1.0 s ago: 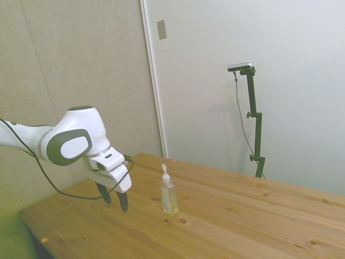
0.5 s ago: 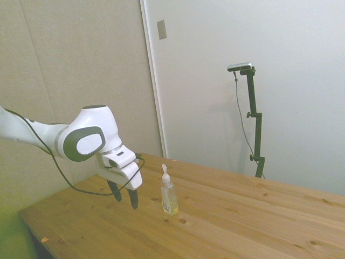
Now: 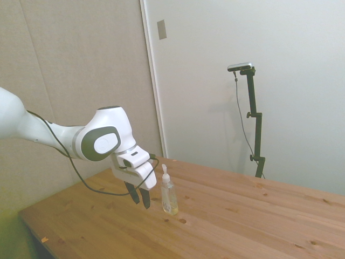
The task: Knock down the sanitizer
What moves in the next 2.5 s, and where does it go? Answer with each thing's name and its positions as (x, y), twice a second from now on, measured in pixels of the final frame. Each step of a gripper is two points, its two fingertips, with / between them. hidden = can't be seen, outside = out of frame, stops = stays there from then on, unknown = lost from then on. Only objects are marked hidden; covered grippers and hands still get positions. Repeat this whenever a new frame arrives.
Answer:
clear sanitizer pump bottle: (169, 195) (169, 195) (172, 193) (178, 193) (183, 194) (189, 195)
gripper: (147, 205)/(137, 200) (154, 203)/(150, 200) (162, 197)/(162, 196) (177, 190)/(177, 190) (188, 187)/(188, 187) (178, 191)/(178, 191)

